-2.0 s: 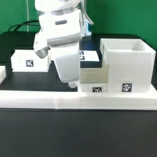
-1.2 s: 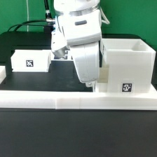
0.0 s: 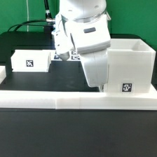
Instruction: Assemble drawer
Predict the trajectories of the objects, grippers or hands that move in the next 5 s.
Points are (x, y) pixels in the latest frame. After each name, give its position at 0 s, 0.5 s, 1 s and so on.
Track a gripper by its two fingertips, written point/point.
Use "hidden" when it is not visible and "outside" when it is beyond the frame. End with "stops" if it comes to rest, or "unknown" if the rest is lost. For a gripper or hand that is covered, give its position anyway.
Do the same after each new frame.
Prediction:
white drawer tray with knob: (31, 61) (31, 61) (31, 61) (31, 61) (31, 61) (31, 61) (31, 61) (31, 61) (31, 61) (32, 61) (35, 60)
gripper: (93, 83)/(88, 66) (73, 71)/(70, 57) (60, 54)/(61, 46) (58, 56)/(62, 48) (34, 55)/(50, 50) (32, 55)/(53, 51) (34, 55)/(57, 53) (35, 58)/(56, 57) (37, 63)/(57, 62) (43, 63)/(51, 63) (46, 63)/(48, 63)

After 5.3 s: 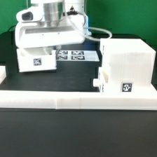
white drawer tray with knob: (37, 59) (45, 55) (48, 58) (57, 61) (66, 62) (72, 63) (76, 64) (83, 65) (87, 66) stops
gripper: (50, 60)/(52, 60) (59, 53)/(60, 53) (59, 56)/(60, 56) (59, 56)/(60, 56) (64, 59)/(65, 58) (69, 59)/(69, 59) (75, 60)/(75, 60) (79, 62)/(80, 61) (80, 62)/(80, 61) (81, 63)/(81, 63) (82, 63)/(82, 63)

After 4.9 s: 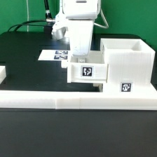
white drawer tray with knob: (87, 66) (93, 66) (93, 67) (94, 67) (94, 67) (94, 67) (96, 66) (101, 65) (106, 64) (110, 64) (115, 65)
gripper: (81, 63)/(81, 63) (84, 62)/(84, 62) (85, 63)/(85, 62) (90, 62)/(89, 54) (74, 44)/(73, 35) (59, 46)/(58, 37) (61, 63)/(60, 52) (71, 70)/(72, 58) (81, 73)/(81, 60) (84, 74)/(84, 61) (97, 76)/(95, 64)

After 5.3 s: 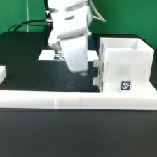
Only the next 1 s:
gripper: (89, 76)/(89, 63) (74, 69)/(77, 58) (74, 69)/(76, 59)

